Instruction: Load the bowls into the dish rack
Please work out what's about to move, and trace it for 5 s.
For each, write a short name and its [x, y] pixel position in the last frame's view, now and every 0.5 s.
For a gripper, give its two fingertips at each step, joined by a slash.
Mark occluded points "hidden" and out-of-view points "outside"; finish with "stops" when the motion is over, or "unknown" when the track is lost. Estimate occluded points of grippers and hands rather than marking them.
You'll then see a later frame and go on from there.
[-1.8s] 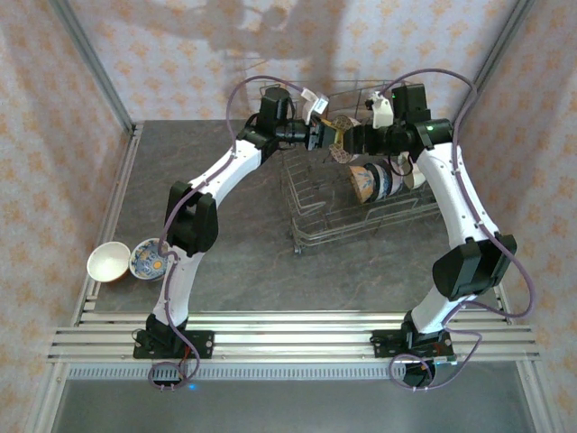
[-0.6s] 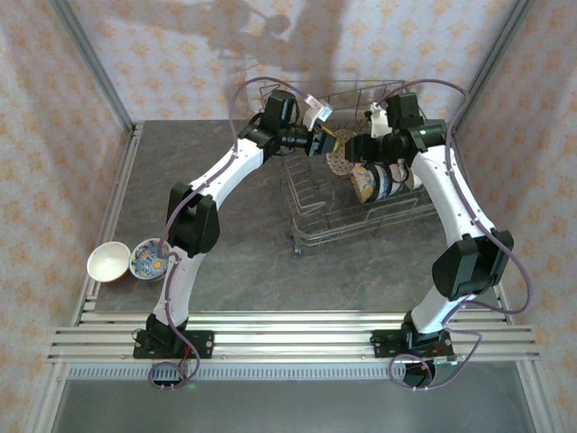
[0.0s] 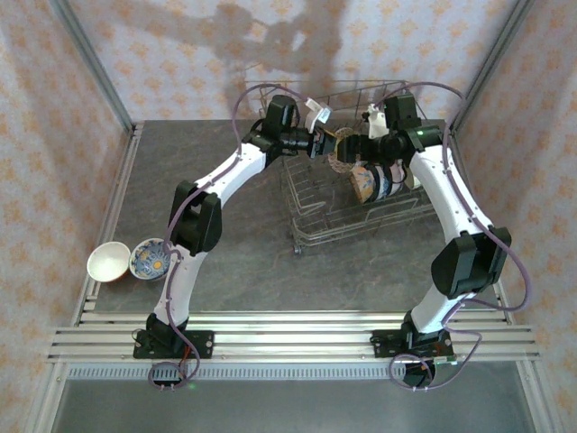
brown lattice-patterned bowl: [344, 150] [349, 144] [348, 141] [347, 146] [344, 164] [338, 172] [339, 173] [340, 173] [342, 172] [347, 168] [352, 163]
robot's left gripper: [341, 142]/[342, 142] [344, 136]/[344, 136] [343, 133]/[344, 134] [341, 135]/[344, 138] [337, 143]/[343, 150] [335, 151]/[340, 158] [333, 156]/[336, 159] [334, 157]/[337, 161] [328, 149]/[336, 154] [288, 126]/[299, 130] [282, 133]/[293, 136]
robot's right gripper: [340, 155]/[364, 156] [340, 155]/[362, 158] [347, 146]/[364, 149] [348, 150]/[363, 153] [349, 165]/[364, 168] [348, 164]/[362, 166] [352, 164]/[366, 165] [355, 174]/[360, 173] [360, 170]/[360, 170] [360, 172]/[360, 172] [362, 162]/[362, 162]

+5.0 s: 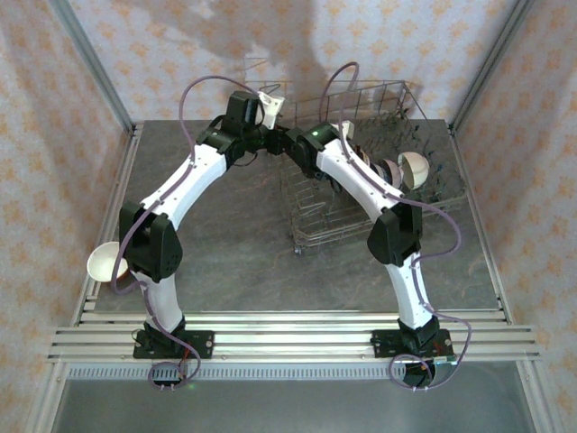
brown lattice-patterned bowl: [352, 163] [348, 165] [345, 168] [343, 172] [335, 182] [334, 180] [337, 178] [351, 165] [345, 168] [343, 172] [346, 177]
robot's left gripper: [282, 133]/[293, 136] [247, 133]/[261, 133] [241, 133]/[256, 133] [242, 135]/[257, 135] [245, 136]/[260, 136] [265, 137]/[279, 140] [272, 142]/[286, 146] [273, 141]/[287, 143] [272, 146]/[286, 147] [257, 144]/[272, 143] [256, 146]/[272, 143]
robot's right gripper: [362, 161]/[362, 161] [361, 164]/[361, 164] [356, 169]/[356, 169] [349, 172]/[352, 172] [342, 178]/[353, 176] [346, 185]/[357, 181] [350, 182]/[350, 182] [362, 169]/[362, 169] [353, 176]/[353, 176] [350, 182]/[350, 182] [351, 192]/[351, 192]

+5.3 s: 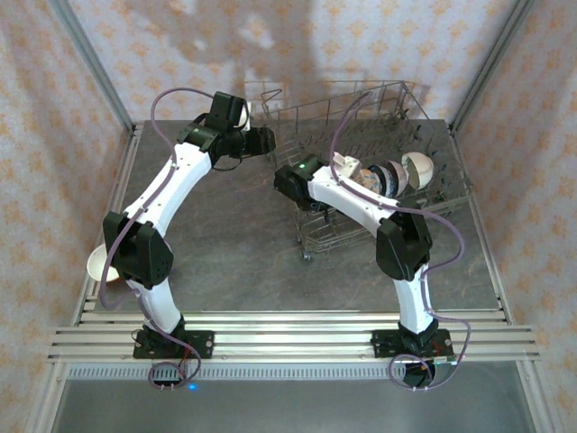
robot's left gripper: [256, 146]/[271, 143] [257, 149]/[272, 145] [258, 150]/[273, 146] [258, 151]/[274, 147] [258, 155]/[273, 150] [258, 155]/[274, 151] [257, 156]/[273, 151] [257, 157]/[273, 152] [257, 158]/[274, 153] [261, 145]/[279, 139] [278, 145]/[293, 142]
robot's right gripper: [356, 193]/[356, 193] [359, 190]/[359, 190] [357, 184]/[357, 184] [359, 190]/[359, 190] [358, 193]/[358, 193] [359, 193]/[359, 193] [361, 193]/[361, 193] [360, 192]/[364, 193] [357, 188]/[369, 193] [356, 181]/[376, 179] [364, 166]/[390, 163]

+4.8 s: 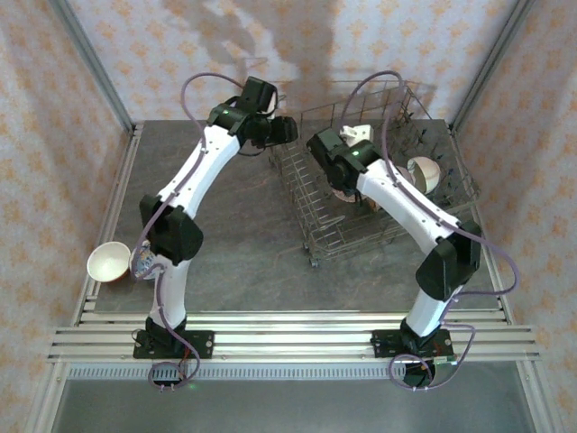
brown lattice-patterned bowl: [350, 182] [351, 182] [343, 187] [340, 188] [338, 189] [344, 183] [351, 176] [357, 170] [363, 173] [362, 177] [357, 179]
wire dish rack: [372, 174] [372, 174] [368, 176] [363, 177] [361, 177] [362, 175] [364, 174] stops
robot's left gripper: [274, 138]/[292, 134] [280, 145]/[287, 143] [274, 148]/[278, 146] [266, 154]/[269, 151] [262, 158]/[266, 154] [263, 158]/[266, 154] [269, 155]/[271, 151] [275, 150]/[278, 146] stops
robot's right gripper: [360, 167]/[385, 165] [375, 178]/[402, 177] [368, 180]/[394, 180] [359, 171]/[382, 171] [342, 176]/[361, 174] [352, 169]/[352, 169] [366, 155]/[366, 154] [378, 153]/[379, 153] [376, 169]/[377, 169] [383, 166]/[384, 166] [370, 169]/[370, 168]

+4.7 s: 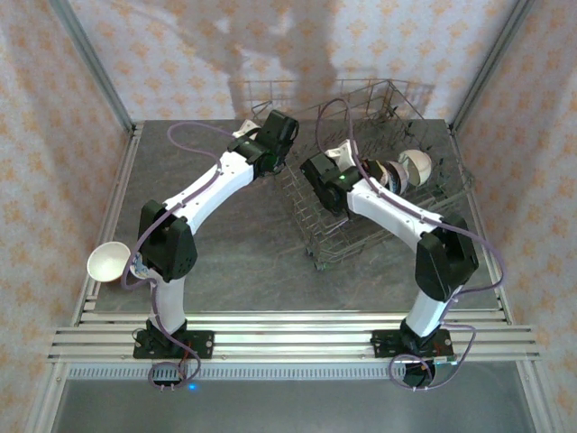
brown lattice-patterned bowl: [361, 178] [355, 180] [350, 181] [346, 185] [344, 190] stops
robot's left gripper: [275, 150]/[278, 146] [276, 150]/[278, 146] [276, 150]/[279, 146] [276, 150]/[279, 146] [276, 149]/[278, 144] [276, 147]/[278, 143] [276, 147]/[279, 143] [278, 138]/[281, 134] [267, 139]/[281, 129] [198, 171]/[218, 158] [159, 246]/[175, 233]
robot's right gripper: [379, 167]/[380, 167] [369, 170]/[369, 169] [369, 170]/[370, 170] [367, 172]/[374, 168] [360, 172]/[370, 165] [352, 180]/[366, 171] [335, 197]/[354, 184] [342, 179]/[366, 169] [350, 151]/[376, 144] [353, 145]/[378, 138] [350, 152]/[375, 146]

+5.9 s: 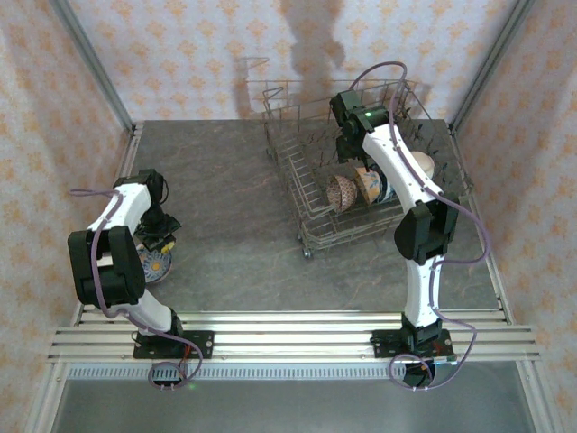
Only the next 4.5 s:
blue and yellow floral bowl: [151, 262] [166, 248] [182, 234] [202, 218] [206, 219] [206, 220] [206, 221] [205, 215] [208, 187] [230, 145]
pink bowl with dark leaf pattern: [152, 265] [172, 251] [190, 236] [204, 222] [207, 222] stops
robot's left gripper: [167, 249]/[167, 249] [173, 236]/[173, 236] [200, 217]/[200, 217] [218, 209]/[219, 209] [219, 211]/[224, 209] [222, 210]/[222, 210] [222, 211]/[224, 210] [221, 210]/[221, 210] [216, 175]/[216, 175] [236, 127]/[236, 127]
robot's right gripper: [351, 155]/[376, 150] [347, 156]/[373, 151] [346, 152]/[371, 147] [346, 162]/[371, 157] [346, 162]/[371, 157] [347, 167]/[371, 162] [347, 167]/[372, 161] [346, 165]/[371, 160] [341, 156]/[365, 152] [300, 148]/[323, 139]

